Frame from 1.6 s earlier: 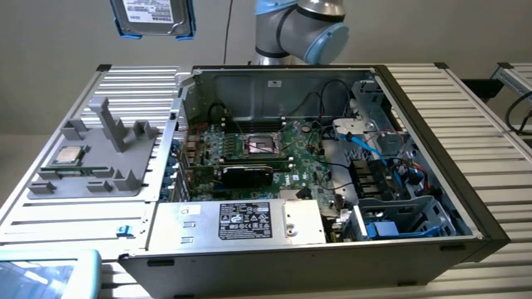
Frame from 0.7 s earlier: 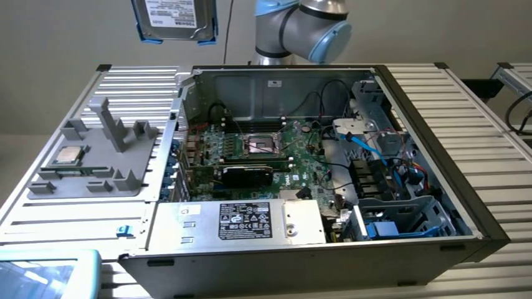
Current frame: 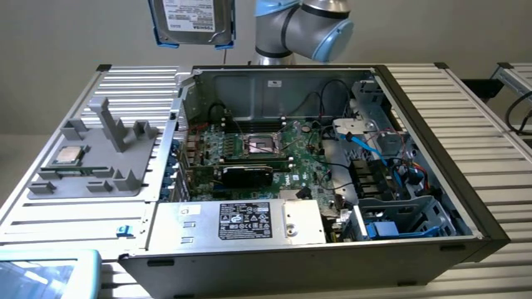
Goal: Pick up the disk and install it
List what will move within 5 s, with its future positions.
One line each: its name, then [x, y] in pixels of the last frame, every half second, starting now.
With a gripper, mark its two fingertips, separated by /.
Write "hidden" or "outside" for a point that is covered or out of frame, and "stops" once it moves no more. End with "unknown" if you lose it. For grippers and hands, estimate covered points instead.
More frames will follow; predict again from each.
hard disk in blue caddy: [194, 17] [206, 18] [216, 19] [224, 20] [234, 20] [247, 22] [263, 23] [280, 24] [294, 26] [310, 27] [325, 29]

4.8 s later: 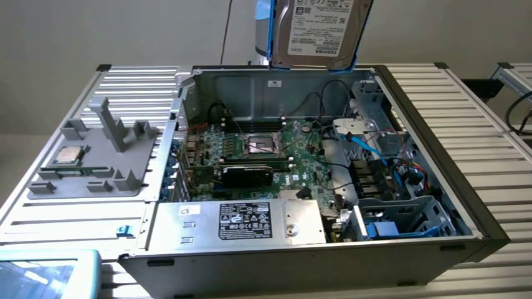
hard disk in blue caddy: [319, 28] [333, 30] [347, 32] [363, 34] [382, 36] [404, 39] [427, 41] [439, 43] [450, 45] [461, 48] [471, 50]
gripper: outside outside outside outside outside/[376, 2] outside/[403, 4] outside/[429, 6] outside/[444, 11] [440, 3]/[455, 16] [451, 8]/[468, 22] [462, 12]/[480, 27]

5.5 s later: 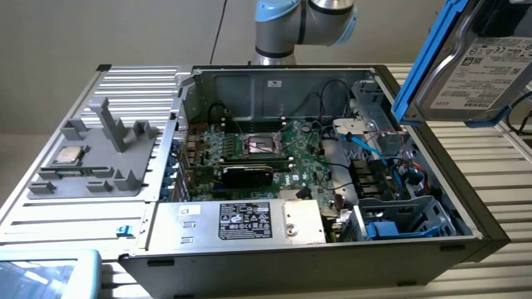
hard disk in blue caddy: [477, 54] [478, 55] [478, 55] [478, 55] [476, 58] [473, 63] [469, 67] [466, 72] [464, 77] [462, 82] [459, 86]
gripper: [471, 16]/[490, 31] [471, 16]/[490, 31] [471, 16]/[490, 31] [471, 16]/[490, 31] [468, 22]/[487, 38] [462, 33]/[480, 49] [456, 41]/[473, 58] [449, 48]/[465, 64] [448, 49]/[464, 66] [446, 52]/[461, 69] [447, 63]/[463, 81]

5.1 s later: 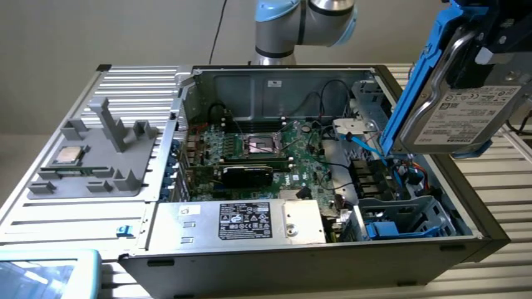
hard disk in blue caddy: [459, 87] [455, 98] [452, 108] [449, 115] [447, 121] [444, 127] [442, 133] [439, 141] [436, 148] [433, 156] [430, 164]
gripper: [447, 66]/[463, 84] [446, 78]/[462, 98] [444, 85]/[459, 105] [442, 89]/[456, 109] [440, 93]/[454, 113] [436, 101]/[450, 121] [434, 111]/[447, 131] [433, 121]/[446, 142] [432, 131]/[445, 152] [428, 137]/[440, 158] [424, 144]/[435, 165]

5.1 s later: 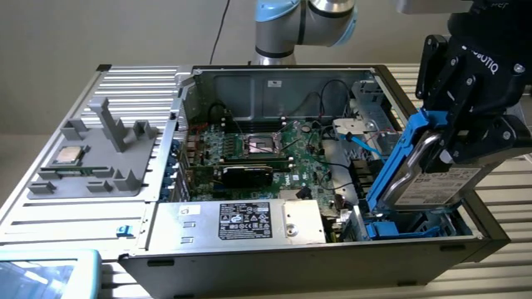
hard disk in blue caddy: [429, 165] [427, 165] [426, 165] [425, 165] [423, 164] [422, 163] [421, 163] [421, 162] [420, 162] [418, 164] [416, 167]
gripper: [423, 145]/[434, 166] [420, 147]/[431, 167] [420, 147]/[431, 167] [416, 144]/[426, 164] [414, 144]/[425, 164] [413, 144]/[424, 163] [413, 144]/[423, 163] [412, 143]/[423, 162] [411, 143]/[422, 162] [410, 146]/[420, 164] [408, 149]/[418, 167]

